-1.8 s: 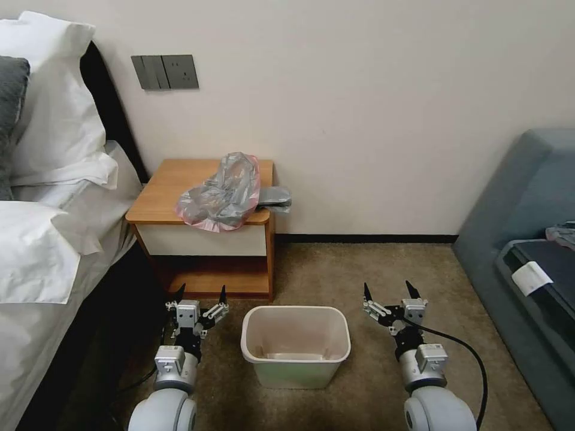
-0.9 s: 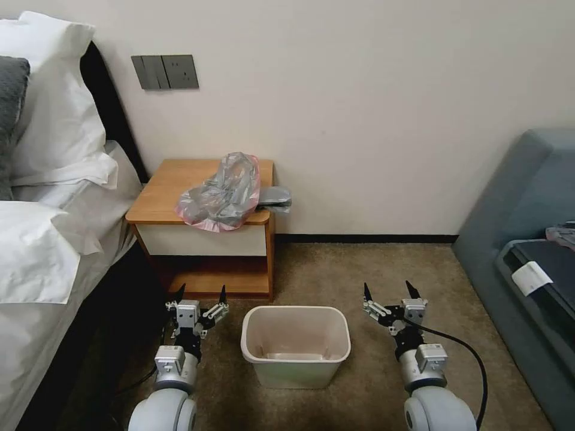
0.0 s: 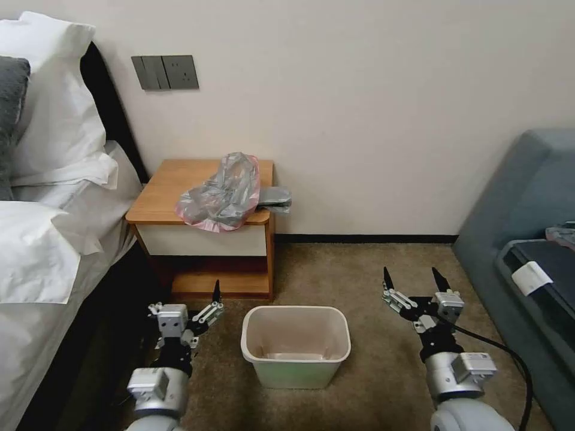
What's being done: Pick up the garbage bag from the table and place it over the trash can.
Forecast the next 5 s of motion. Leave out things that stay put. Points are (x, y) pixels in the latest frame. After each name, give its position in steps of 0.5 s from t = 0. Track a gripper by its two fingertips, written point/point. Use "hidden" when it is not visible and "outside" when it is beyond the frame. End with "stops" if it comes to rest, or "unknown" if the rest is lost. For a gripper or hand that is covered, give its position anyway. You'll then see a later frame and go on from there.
gray garbage bag with pink trim: (230, 195) (230, 195) (230, 195) (230, 195) (230, 195) (230, 195) (230, 195) (230, 196) (231, 199) (232, 202) (241, 246)
robot's left gripper: (171, 280)/(218, 279) (144, 279)/(201, 277) (140, 281)/(197, 277) (138, 284)/(194, 280) (139, 286)/(195, 282) (143, 282)/(198, 279) (142, 280)/(197, 277) (144, 279)/(198, 276) (147, 279)/(201, 277) (148, 280)/(202, 278) (147, 273)/(203, 272)
robot's right gripper: (435, 269)/(388, 268) (469, 263)/(413, 259) (453, 270)/(403, 265) (420, 258)/(381, 251) (406, 252)/(369, 245) (345, 225)/(327, 208) (303, 222)/(301, 197) (286, 220)/(281, 196) (281, 209)/(278, 194) (283, 206)/(282, 204) (281, 225)/(281, 225)

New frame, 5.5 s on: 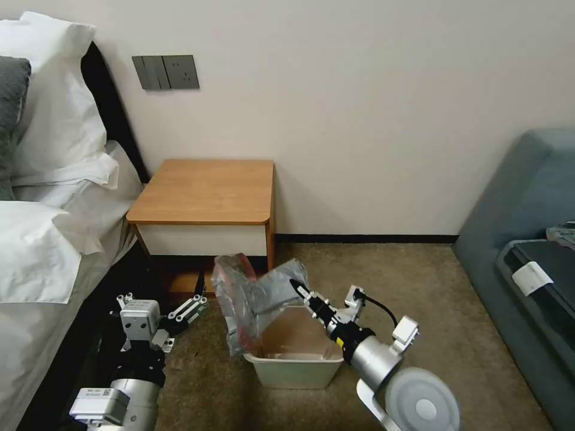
gray garbage bag with pink trim: (252, 300) (264, 324) (267, 326) (269, 327) (271, 329) (271, 329) (272, 329) (276, 329) (279, 330) (282, 332) (285, 333)
robot's left gripper: (148, 266)/(204, 267) (148, 256)/(205, 257) (148, 253)/(205, 254) (166, 259)/(220, 263) (195, 282)/(238, 289) (210, 305)/(235, 306) (225, 311)/(248, 312) (232, 302)/(253, 304) (235, 299)/(255, 301) (243, 310)/(262, 313) (251, 319)/(266, 321)
robot's right gripper: (291, 281)/(291, 281) (310, 310)/(309, 310) (332, 320)/(319, 315) (362, 290)/(337, 277) (364, 282)/(339, 268) (370, 281)/(344, 266) (369, 287)/(344, 271) (371, 289)/(345, 273) (372, 287)/(346, 271) stops

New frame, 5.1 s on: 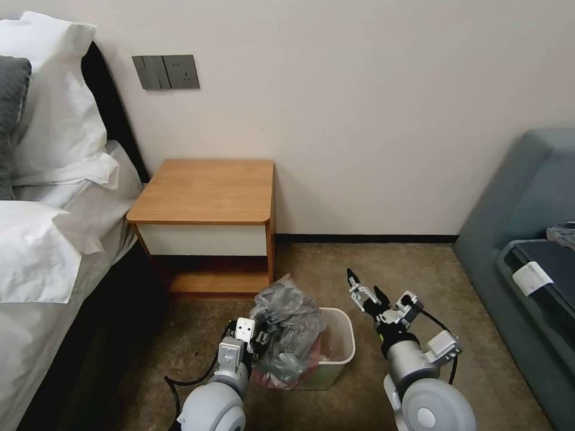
gray garbage bag with pink trim: (286, 333) (287, 325) (262, 290) (258, 289) (254, 289) (252, 289) (245, 286) (250, 283) (258, 274) (265, 274) (269, 272)
cream plastic trash can: (300, 348) (302, 337) (278, 297) (273, 296) (269, 294) (266, 293) (261, 288) (263, 287) (258, 282) (262, 278) (268, 281)
robot's left gripper: (253, 320)/(267, 323) (258, 308)/(261, 308) (232, 272)/(234, 272) (219, 266)/(221, 266) (217, 268)/(220, 268) (220, 273)/(222, 273) (210, 269)/(212, 268) (211, 271)/(213, 270) (206, 267)/(208, 266) (209, 261)/(211, 260) (214, 260)/(216, 260)
robot's right gripper: (375, 288)/(350, 270) (371, 272)/(345, 256) (306, 276)/(279, 270) (302, 283)/(269, 285) (297, 271)/(265, 272) (285, 269)/(270, 270) (274, 266)/(274, 266) (291, 245)/(291, 245) (323, 229)/(323, 229) (335, 241)/(335, 241) (338, 249)/(338, 249)

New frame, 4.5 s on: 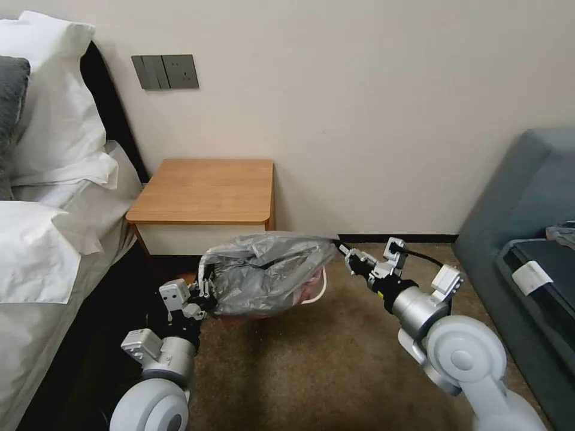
gray garbage bag with pink trim: (265, 274) (269, 272) (263, 267) (259, 262) (261, 260) (263, 259) (266, 259) (269, 260) stops
cream plastic trash can: (262, 278) (268, 281) (261, 276) (256, 270) (259, 268) (262, 267) (265, 267) stops
robot's left gripper: (209, 261)/(211, 260) (214, 260)/(216, 260) (210, 258)/(212, 257) (205, 258)/(207, 257) (211, 260)/(212, 259) (213, 259)/(214, 258) (216, 261)/(218, 260) (220, 263)/(221, 262) (221, 262)/(222, 261) (220, 259)/(222, 258) (215, 259)/(217, 258)
robot's right gripper: (335, 241)/(335, 241) (338, 249)/(338, 249) (336, 264)/(336, 264) (346, 251)/(340, 247) (338, 247)/(329, 231) (331, 245)/(322, 226) (324, 234)/(320, 225) (328, 223)/(328, 223) (331, 233)/(331, 232) (332, 250)/(332, 250) (334, 252)/(334, 252)

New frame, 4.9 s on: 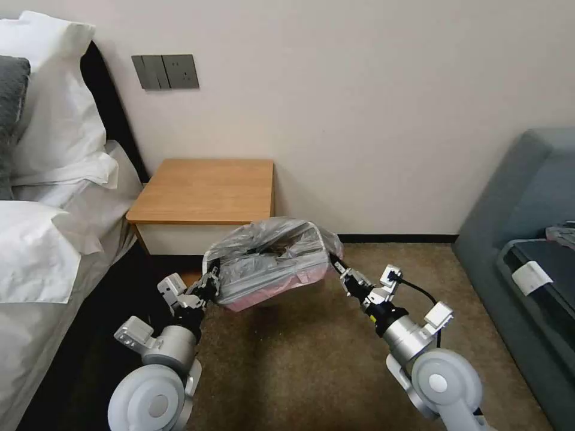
gray garbage bag with pink trim: (270, 262) (270, 261) (270, 262) (270, 262) (270, 258) (270, 254) (269, 261) (272, 273) (277, 285) (280, 289) (284, 291)
cream plastic trash can: (267, 267) (267, 265) (267, 264) (268, 264) (266, 260) (262, 257) (264, 264) (270, 275) (276, 284) (280, 288) (283, 290)
robot's left gripper: (216, 259)/(217, 258) (215, 258)/(217, 257) (215, 257)/(216, 256) (218, 257)/(220, 256) (214, 253)/(216, 252) (212, 254)/(214, 253) (211, 257)/(212, 256) (221, 257)/(222, 257) (226, 254)/(228, 254) (230, 253)/(232, 254) (234, 252)/(236, 252)
robot's right gripper: (331, 255)/(331, 255) (334, 256)/(334, 256) (334, 266)/(334, 266) (333, 262)/(333, 262) (350, 270)/(343, 268) (379, 271)/(361, 264) (383, 245)/(365, 236) (329, 224)/(298, 246) (269, 274)/(260, 288) (263, 281)/(263, 281) (267, 284)/(267, 285)

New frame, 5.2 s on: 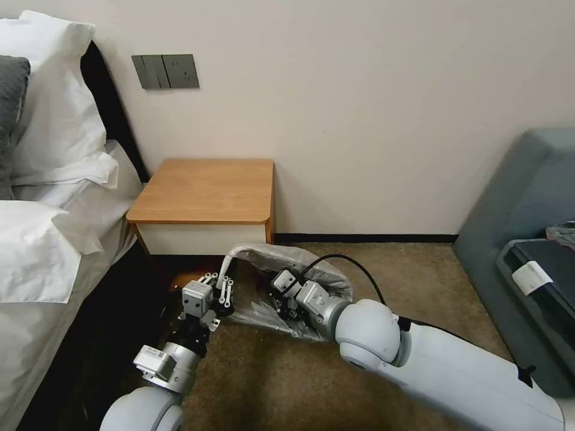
gray garbage bag with pink trim: (285, 292) (282, 291) (279, 290) (274, 285) (266, 298) (264, 312) (274, 333) (281, 342) (282, 337) (282, 332) (281, 332)
cream plastic trash can: (284, 291) (281, 290) (279, 290) (273, 285) (266, 300) (264, 314) (274, 335) (281, 343) (281, 339) stops
robot's left gripper: (235, 251)/(237, 252) (241, 253)/(243, 254) (228, 255)/(230, 255) (224, 259)/(226, 259) (217, 281)/(219, 281) (213, 297)/(215, 296) (226, 315)/(227, 315) (235, 325)/(237, 324) (229, 325)/(246, 322) (213, 319)/(249, 313) (177, 288)/(223, 286)
robot's right gripper: (268, 285)/(268, 285) (272, 280)/(272, 280) (262, 281)/(262, 281) (258, 274)/(258, 275) (289, 257)/(288, 257) (326, 247)/(307, 257) (384, 265)/(341, 275) (404, 265)/(359, 271) (404, 262)/(358, 268) (401, 263)/(356, 269) (415, 280)/(369, 284)

